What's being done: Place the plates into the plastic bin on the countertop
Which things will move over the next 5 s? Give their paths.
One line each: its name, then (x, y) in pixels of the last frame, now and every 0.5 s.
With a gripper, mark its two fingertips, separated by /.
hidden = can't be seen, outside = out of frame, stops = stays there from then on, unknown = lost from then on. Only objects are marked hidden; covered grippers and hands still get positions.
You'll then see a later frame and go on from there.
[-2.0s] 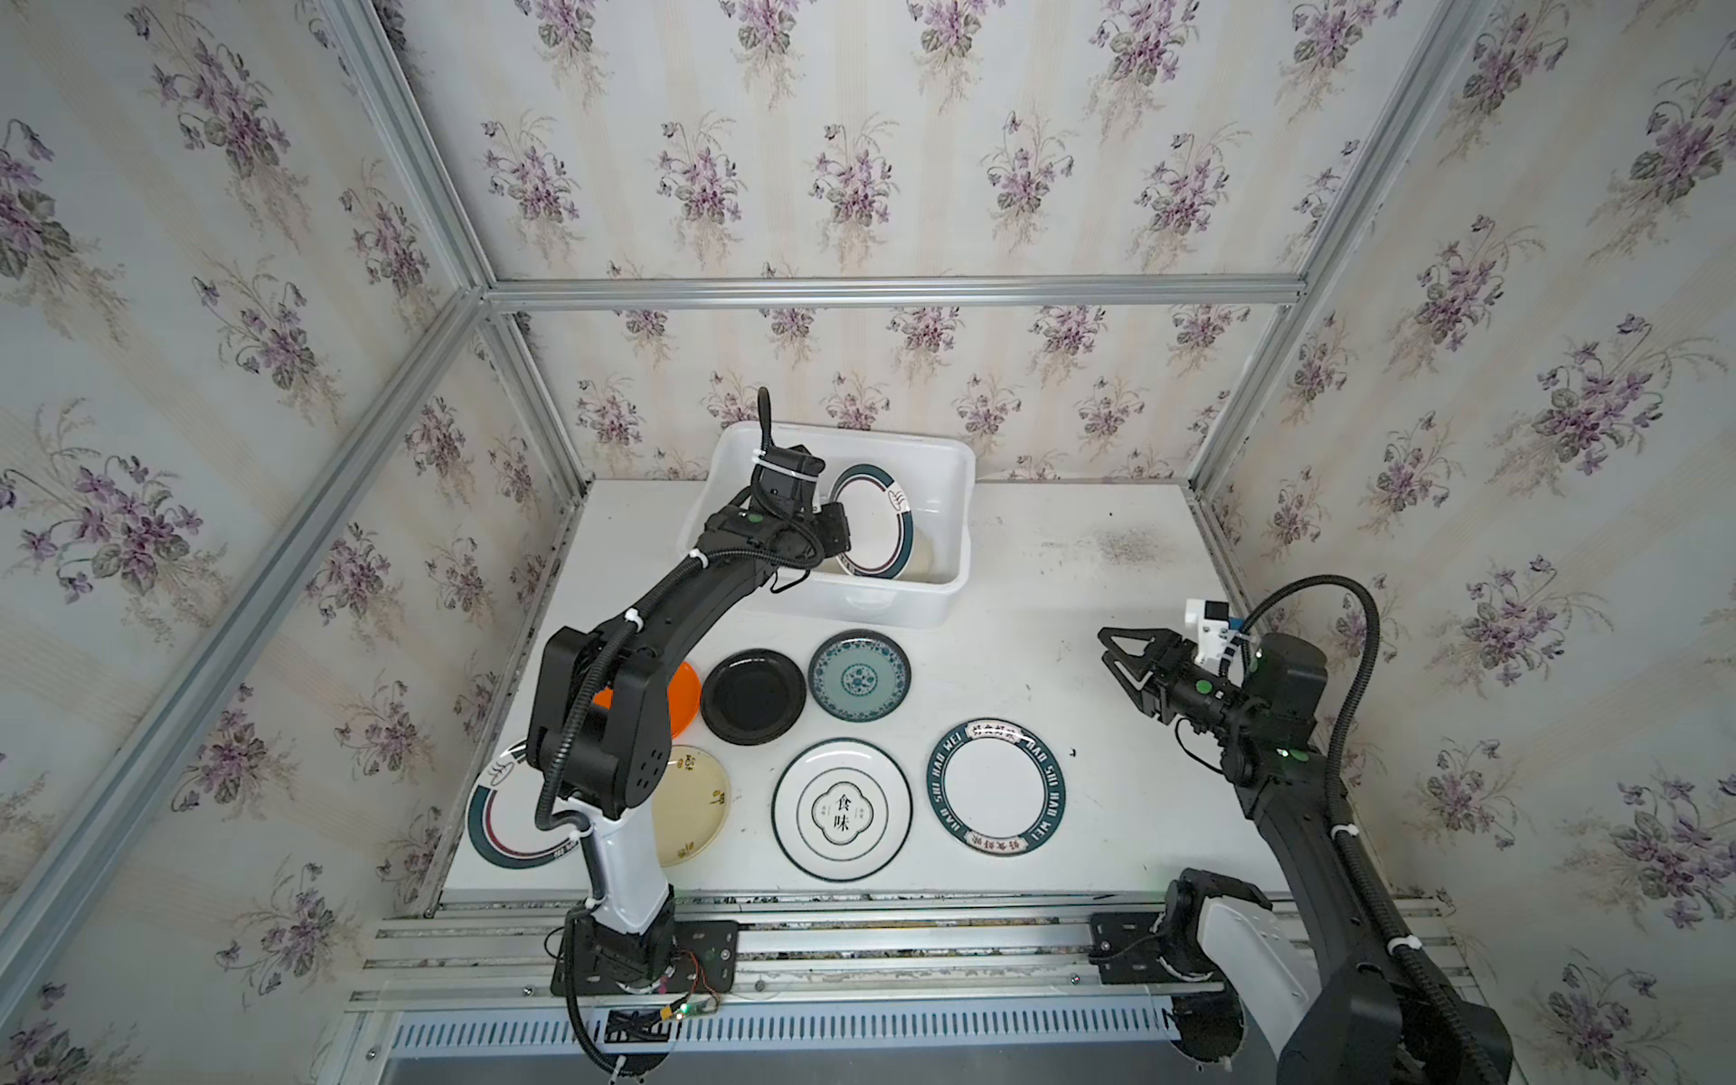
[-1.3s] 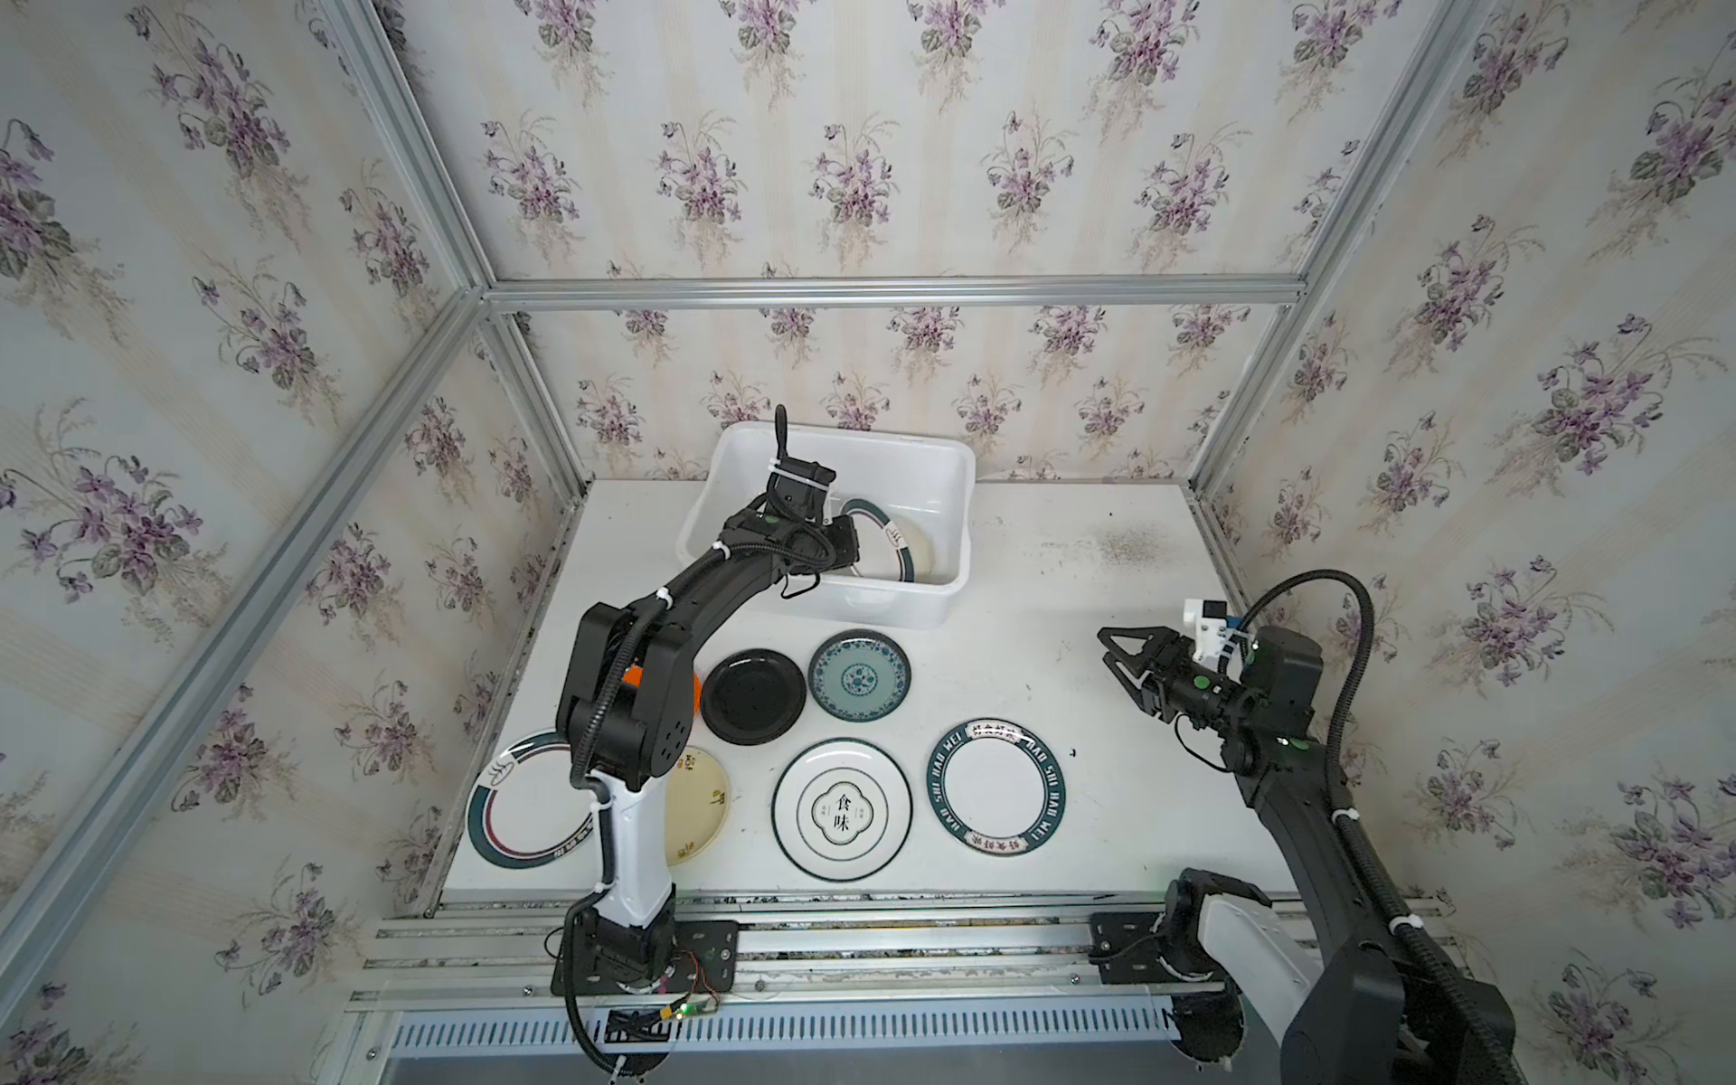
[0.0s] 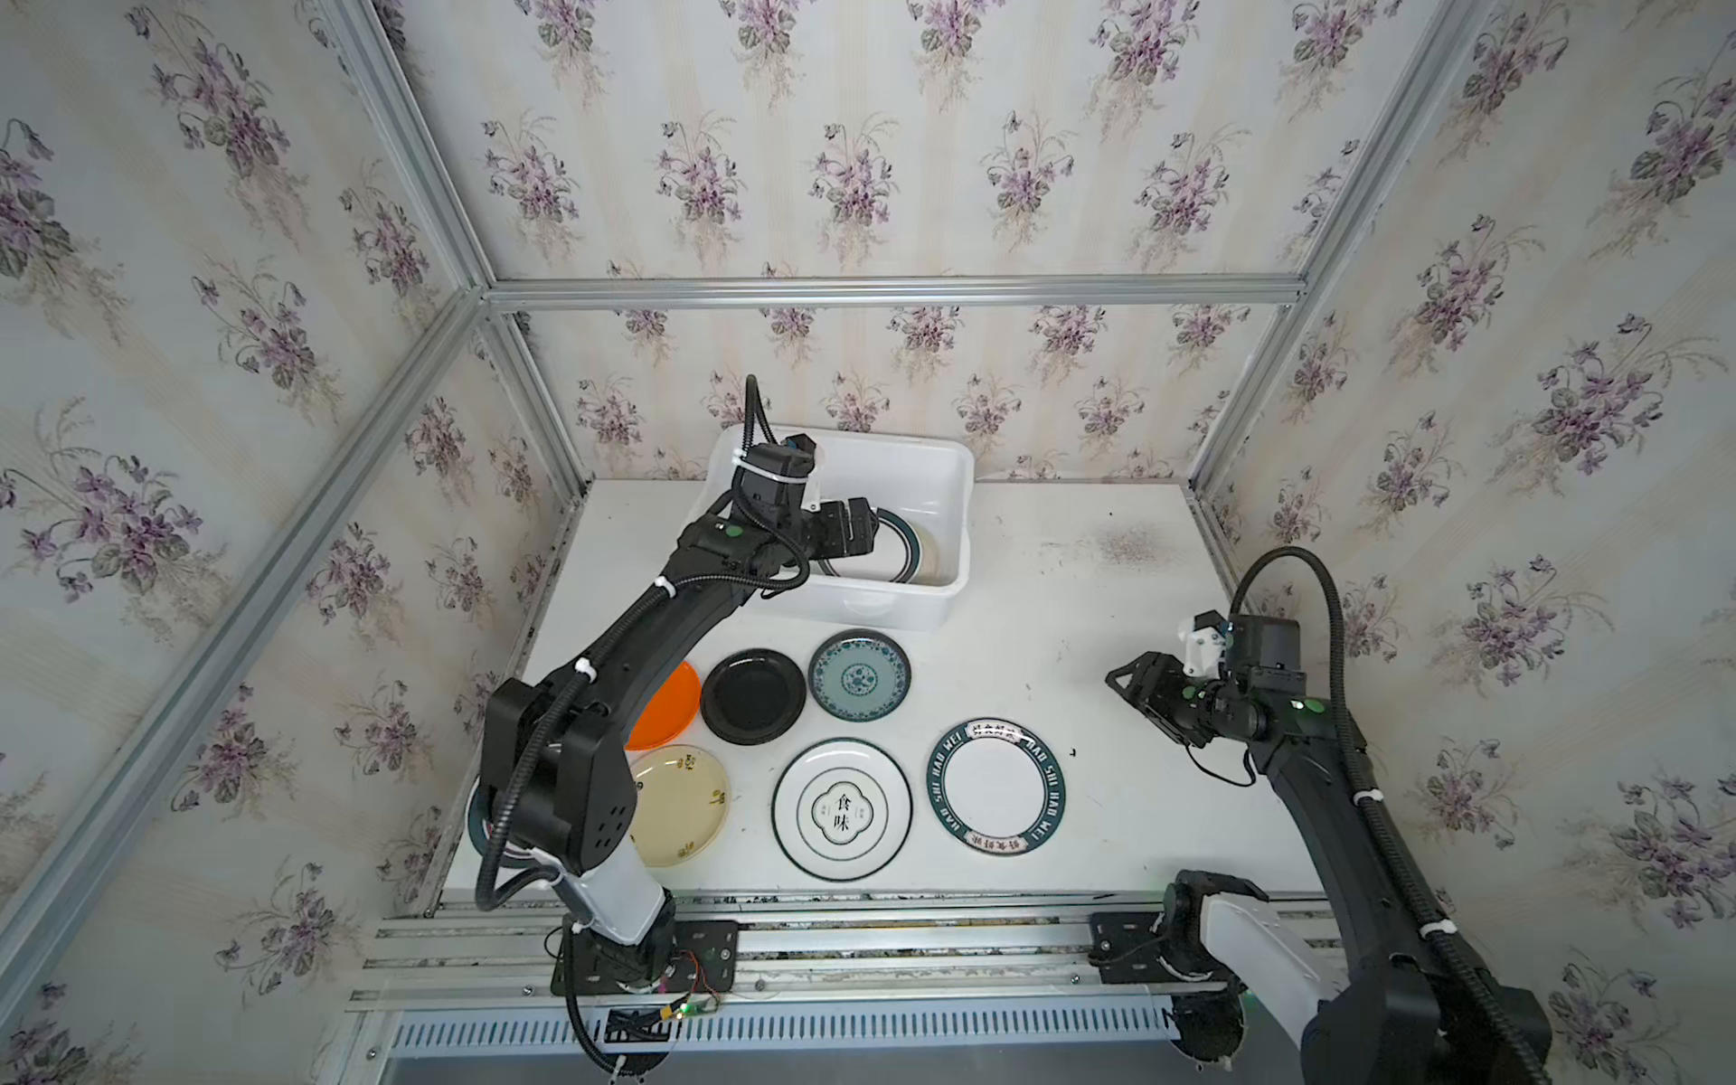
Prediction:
plate with lettered green rim: (995, 787) (995, 787) (995, 787) (993, 782) (985, 768) (997, 756) (1009, 743) (1017, 733) (1020, 720) (1020, 688) (1016, 662)
robot's left gripper: (813, 529)/(875, 521) (784, 561)/(849, 556) (774, 587)/(838, 580) (778, 590)/(842, 584) (783, 593)/(845, 587) (783, 600)/(845, 594) (774, 589)/(838, 583) (782, 596)/(847, 593) (812, 610)/(875, 610) (830, 614)/(891, 614) (855, 617)/(916, 616)
robot's right gripper: (1107, 678)/(1135, 701) (1085, 708)/(1124, 725) (1046, 757)/(1078, 769) (1034, 765)/(1061, 775) (1041, 771)/(1049, 774) (1060, 749)/(1065, 751) (1068, 732)/(1072, 733) (1084, 737)/(1088, 738) (1076, 716)/(1080, 718) (1086, 696)/(1089, 699) (1083, 669)/(1085, 672)

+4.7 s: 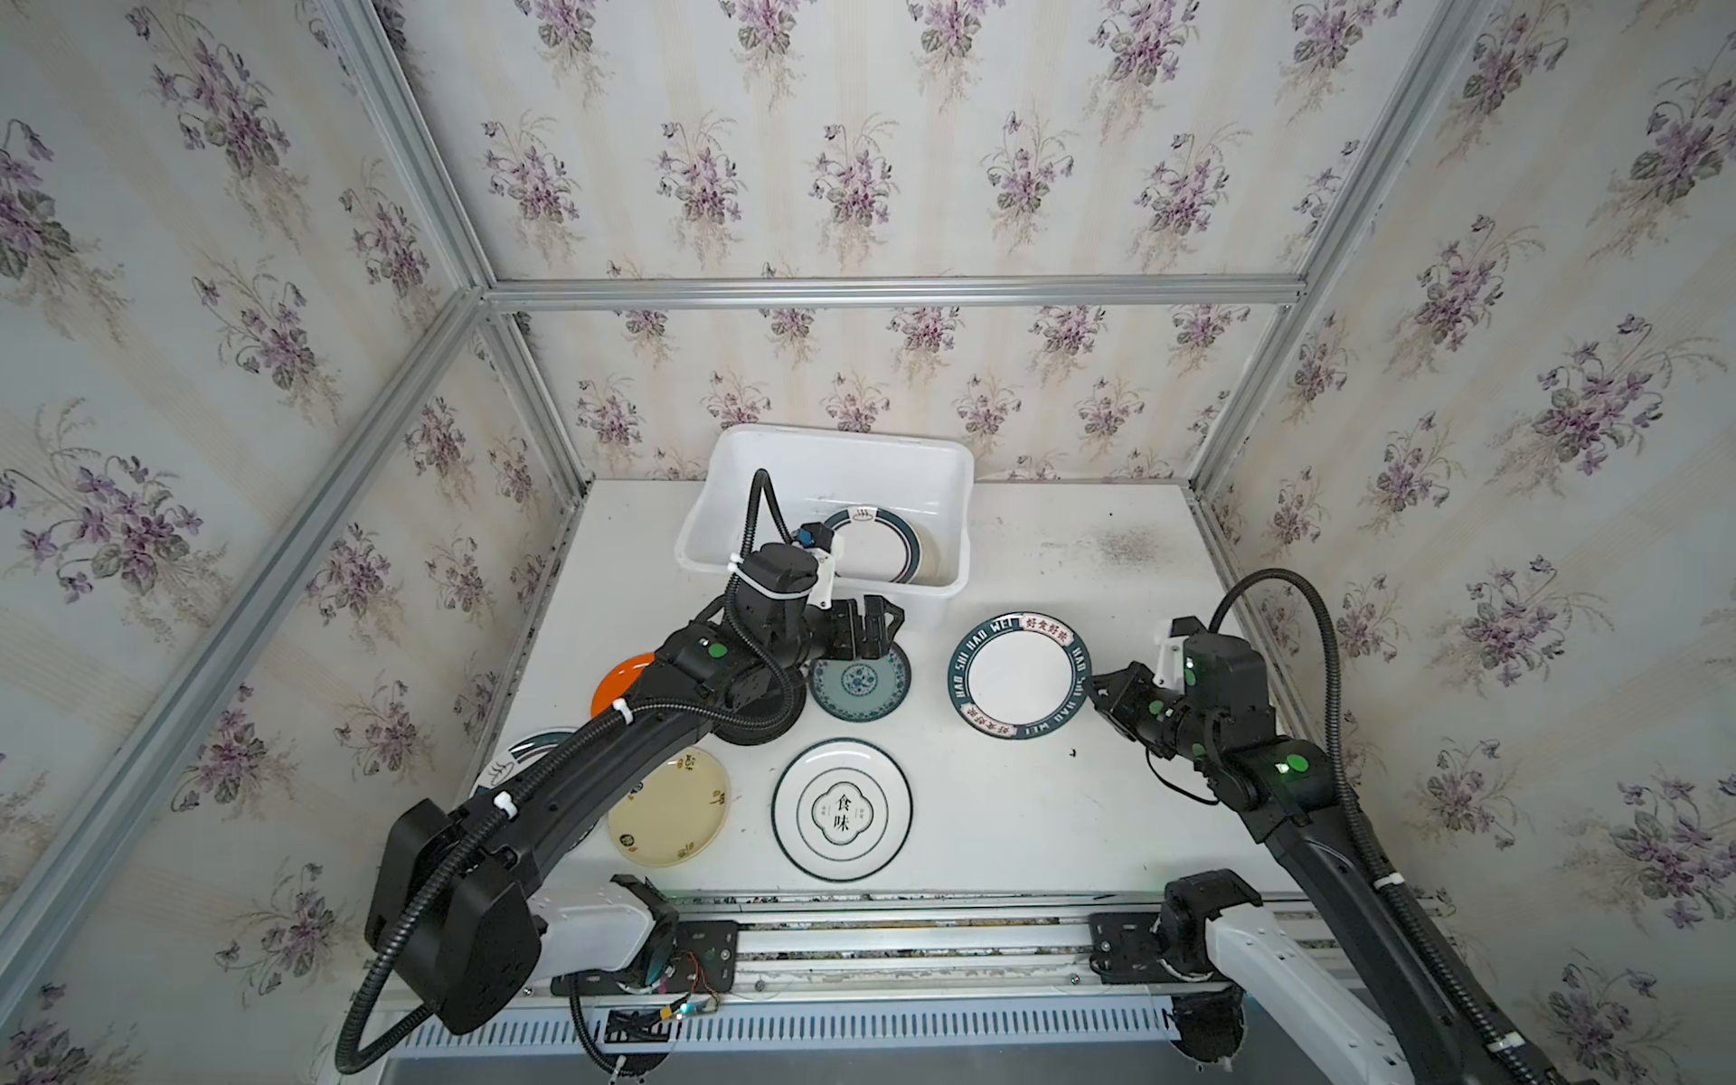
plate with lettered green rim: (1020, 675) (1014, 653) (1009, 637) (1006, 632) (1009, 621) (997, 620) (986, 613) (932, 555) (887, 523) (866, 509) (864, 525)
robot's left gripper: (840, 614)/(901, 614) (866, 616)/(926, 615) (906, 617)/(956, 616) (940, 614)/(964, 614) (955, 604)/(963, 604) (966, 593)/(970, 592) (943, 586)/(947, 586) (889, 533)/(892, 532) (841, 500)/(845, 499) (826, 492)/(829, 491) (826, 509)/(830, 508)
robot's right gripper: (1085, 681)/(1088, 684) (1078, 667)/(1080, 670) (1077, 657)/(1078, 660) (1074, 652)/(1075, 655) (1070, 651)/(1072, 654) (1072, 656)/(1074, 660) (1066, 646)/(1078, 665) stops

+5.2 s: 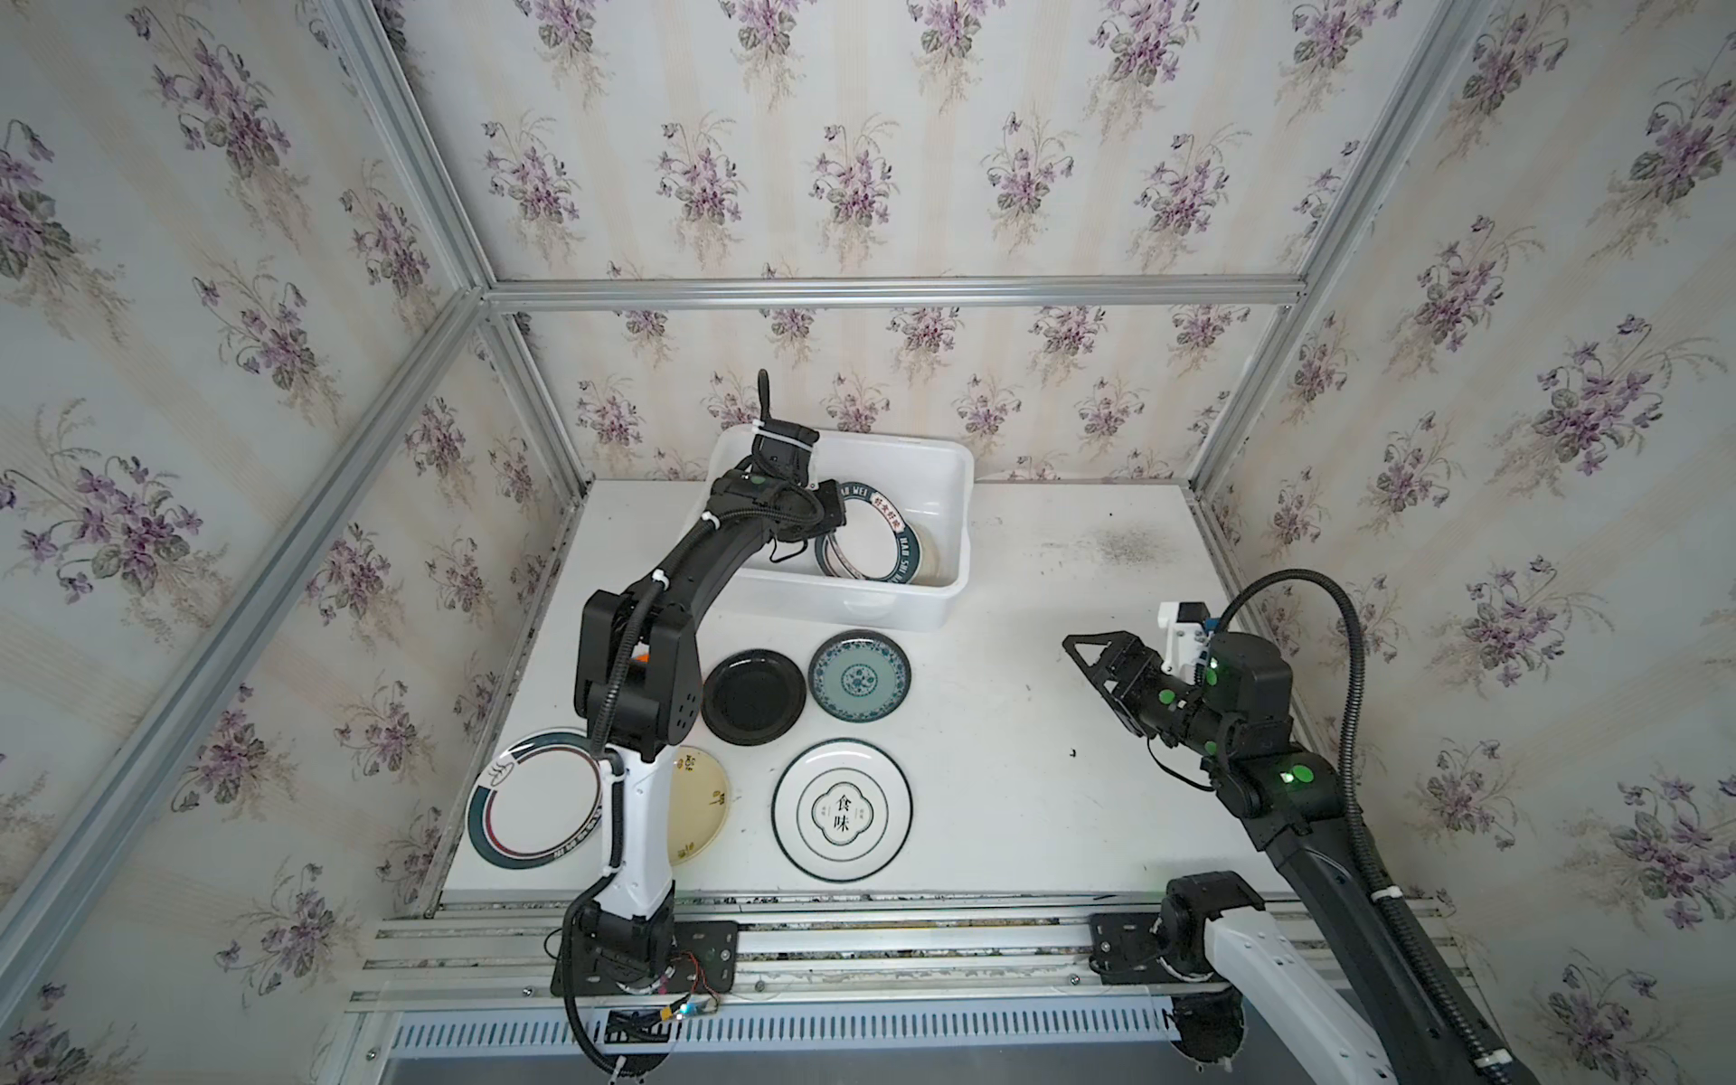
white plate with Chinese characters: (841, 808) (841, 808) (841, 808) (841, 808) (841, 808) (841, 808) (841, 808) (841, 808) (843, 802) (881, 785) (947, 736)
robot's left gripper: (835, 515)/(839, 514) (840, 525)/(852, 521) (822, 514)/(877, 502) (787, 519)/(849, 509) (723, 589)/(791, 577) (713, 635)/(779, 623) (724, 641)/(787, 630) (720, 649)/(783, 638) (718, 651)/(782, 640) (721, 653)/(785, 642) (746, 645)/(807, 636)
robot's right gripper: (1066, 640)/(1091, 673) (1065, 637)/(1086, 672) (1063, 643)/(1085, 676) (991, 692)/(1025, 711) (928, 734)/(963, 747) (901, 763)/(929, 773) (900, 775)/(919, 782) (897, 789)/(912, 793) (903, 789)/(909, 790) (941, 774)/(944, 775) (1009, 737)/(1013, 739)

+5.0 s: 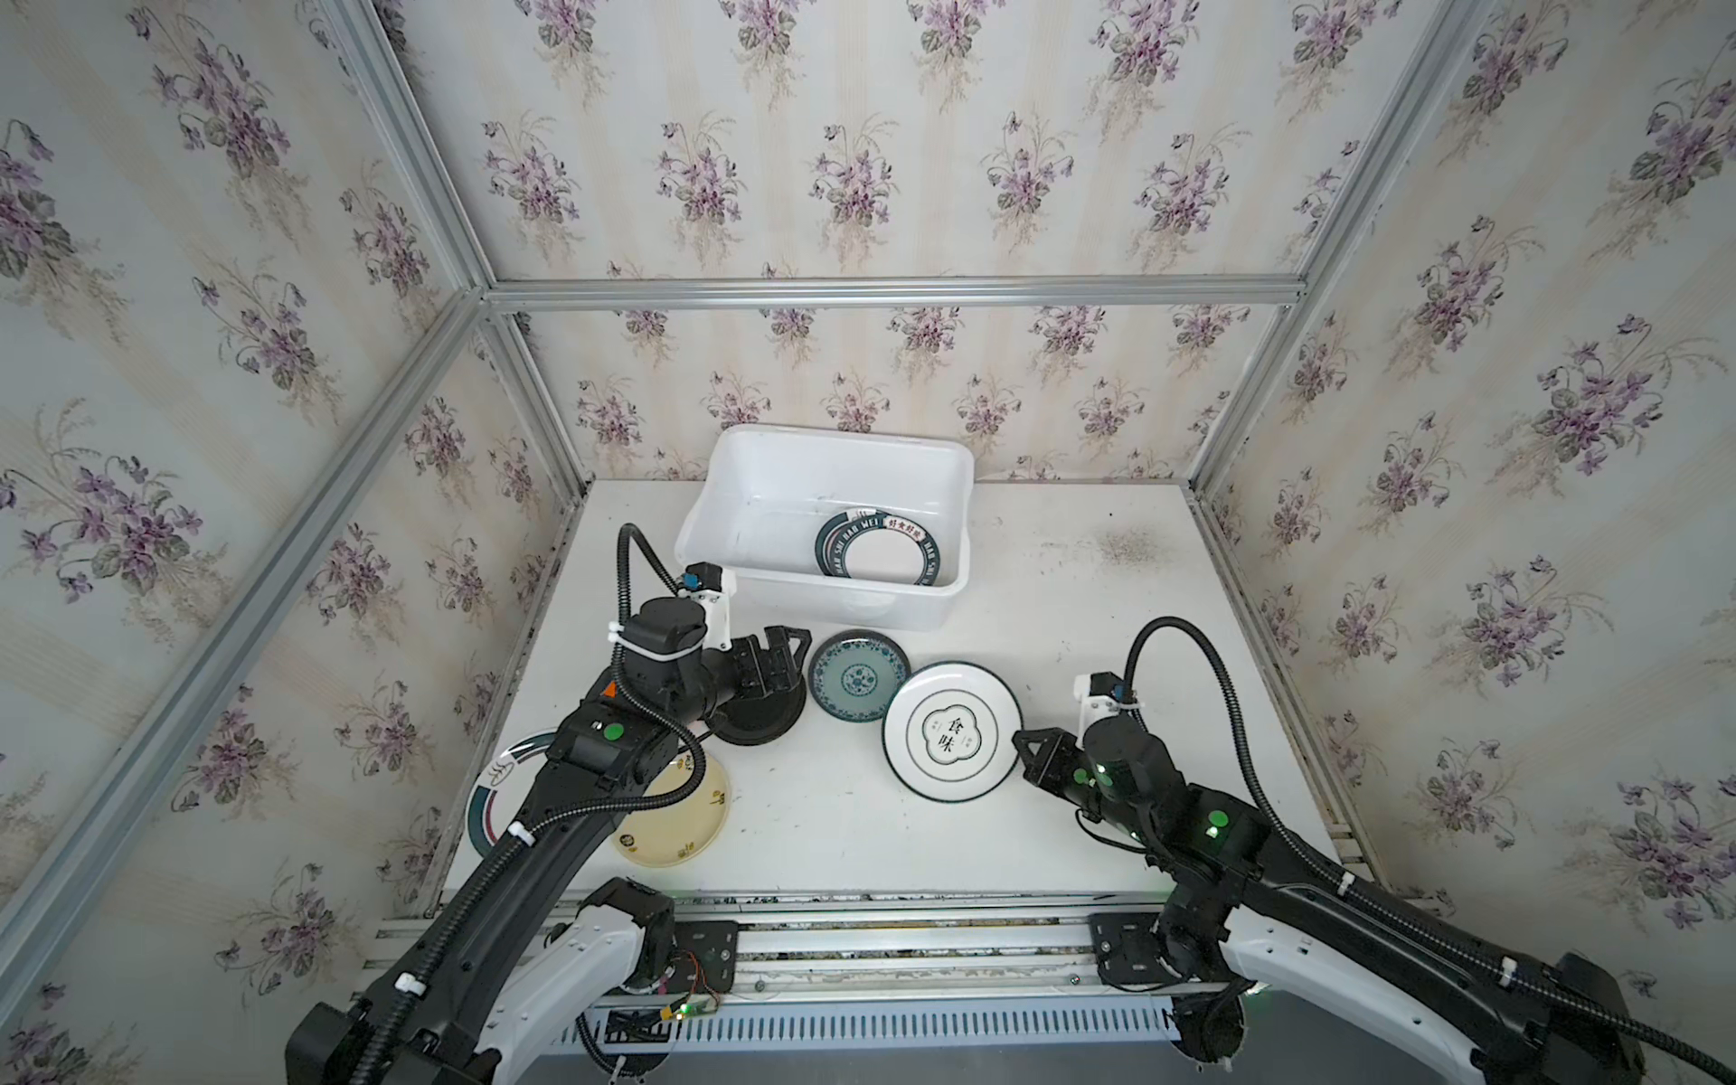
white plate with Chinese characters: (952, 732) (966, 732) (970, 692) (967, 676) (974, 667) (976, 663) (974, 655) (974, 655) (969, 621) (942, 563) (897, 533)
robot's left gripper: (748, 645)/(809, 636) (790, 633)/(850, 631) (828, 626)/(886, 628) (870, 637)/(922, 638) (895, 643)/(940, 641) (907, 646)/(941, 643) (922, 645)/(930, 644) (929, 640)/(932, 639) (922, 608)/(925, 607) (893, 531)/(897, 530) (851, 501)/(854, 499)
robot's right gripper: (1015, 736)/(1018, 738) (1027, 735)/(1030, 737) (1031, 701)/(1034, 704) (1031, 687)/(1034, 689) (1040, 681)/(1042, 684) (1040, 681)/(1042, 683) (1034, 675)/(1036, 678) (1029, 670)/(1040, 683) (1013, 657)/(1039, 685) (993, 632)/(1026, 662) (1003, 649)/(1039, 677)

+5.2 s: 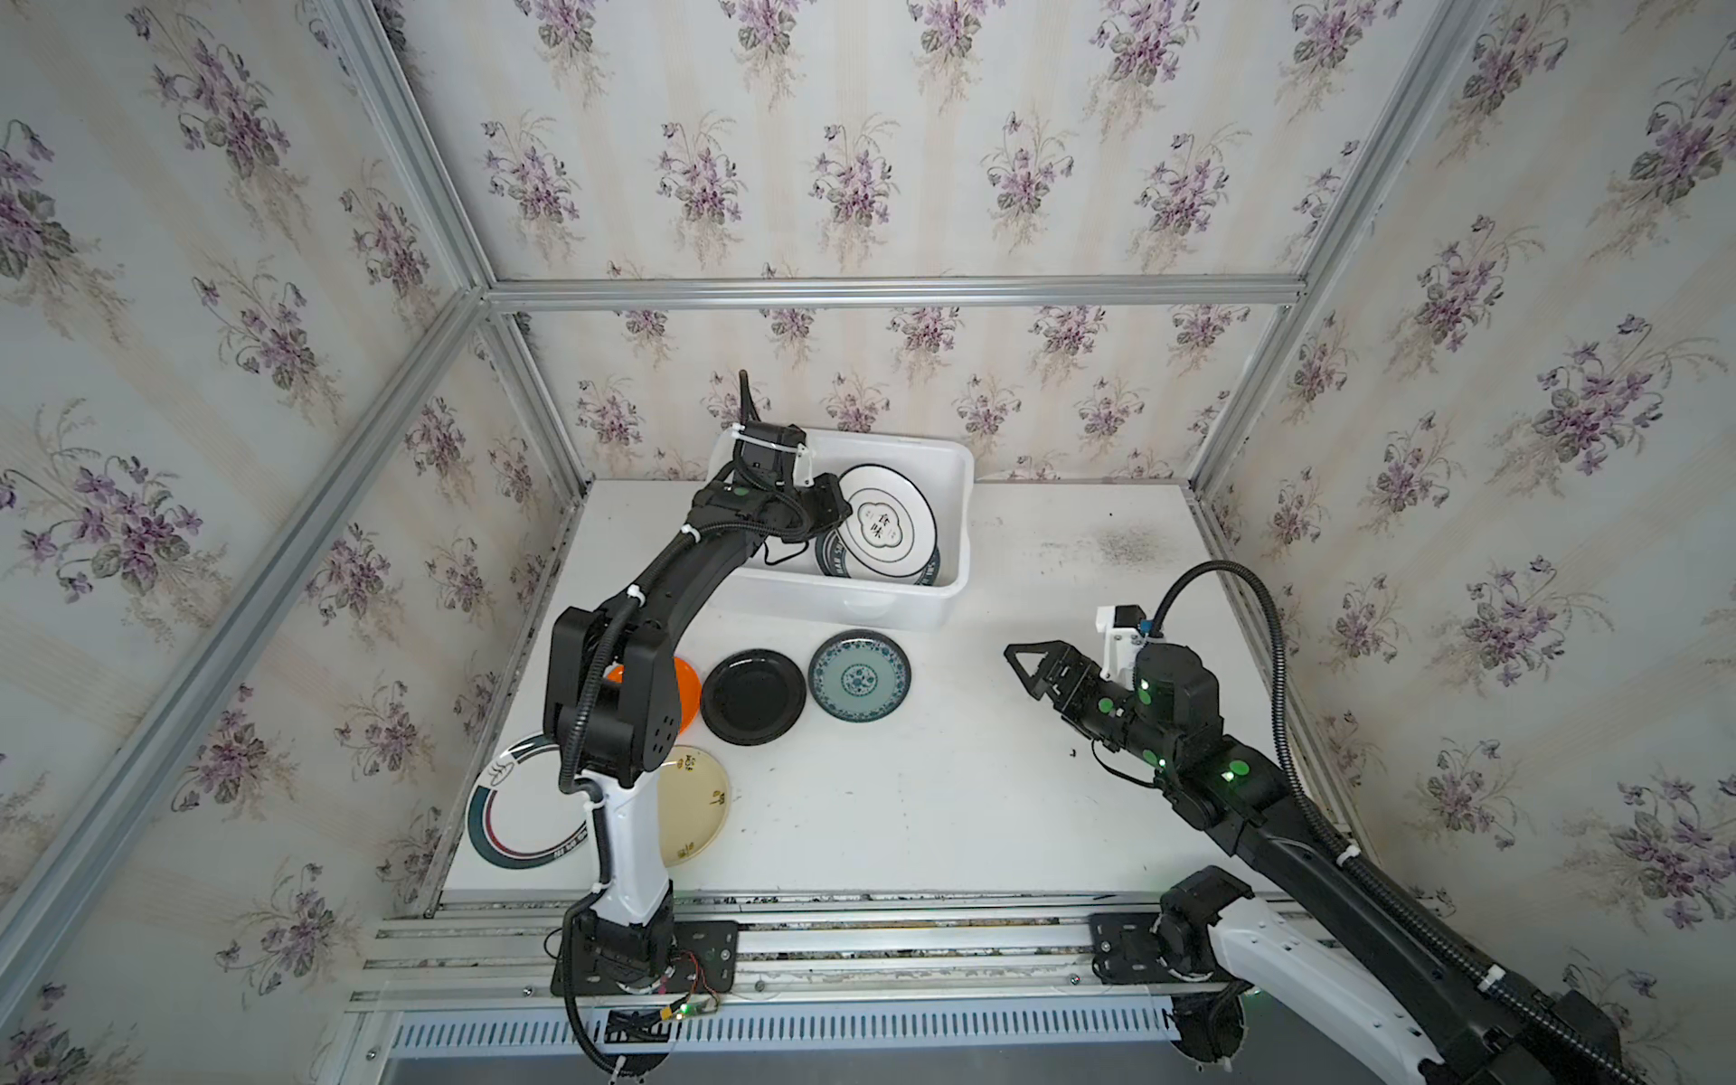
white plate with Chinese characters: (879, 521) (868, 537) (866, 549) (877, 555) stops
robot's left gripper: (847, 508)/(851, 507) (835, 527)/(839, 525) (837, 544)/(846, 541) (832, 547)/(862, 541) (813, 538)/(870, 529) (807, 532)/(870, 525) (790, 549)/(858, 543) (754, 616)/(823, 613) (739, 637)/(805, 627) stops
robot's right gripper: (1006, 650)/(1041, 679) (1008, 648)/(1043, 678) (1012, 651)/(1047, 681) (1010, 652)/(1047, 683) (1016, 651)/(1062, 681) (1015, 667)/(1066, 692) (993, 672)/(1038, 695) (931, 693)/(975, 711) (902, 694)/(942, 711) (899, 697)/(925, 707) (905, 692)/(917, 698)

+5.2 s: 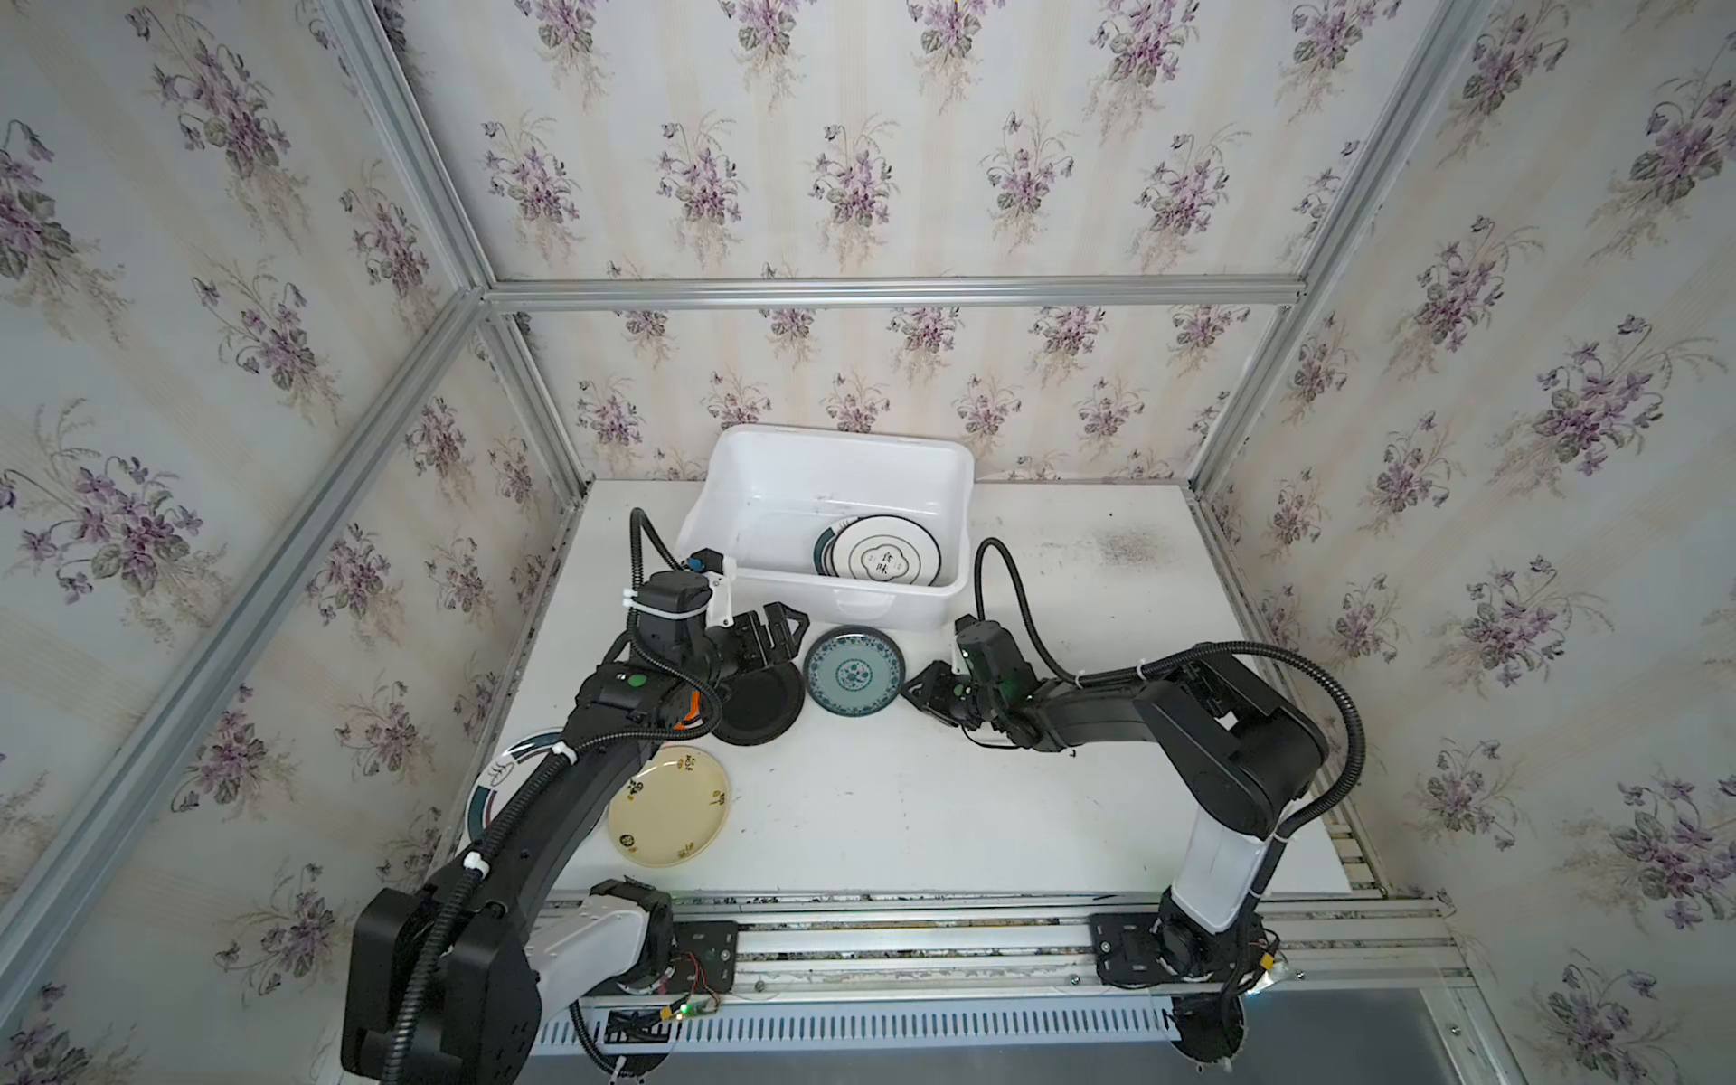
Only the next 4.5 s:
small teal patterned plate: (854, 670) (854, 670) (854, 670) (854, 670) (862, 674) (869, 679) (873, 681) (880, 687) (914, 703) (955, 675)
robot's left gripper: (750, 636)/(806, 619) (751, 637)/(805, 618) (753, 641)/(806, 622) (754, 642)/(807, 623) (754, 641)/(807, 622) (756, 641)/(809, 622) (759, 639)/(811, 620) (758, 642)/(810, 623) (770, 652)/(822, 637) (805, 659)/(860, 649)
robot's right gripper: (901, 690)/(912, 696) (906, 687)/(918, 695) (893, 679)/(909, 689) (898, 675)/(908, 680) (914, 677)/(917, 679) (921, 675)/(925, 677) (911, 680)/(921, 682) (928, 681)/(932, 682) (960, 699)/(965, 700) (1005, 680)/(1009, 682)

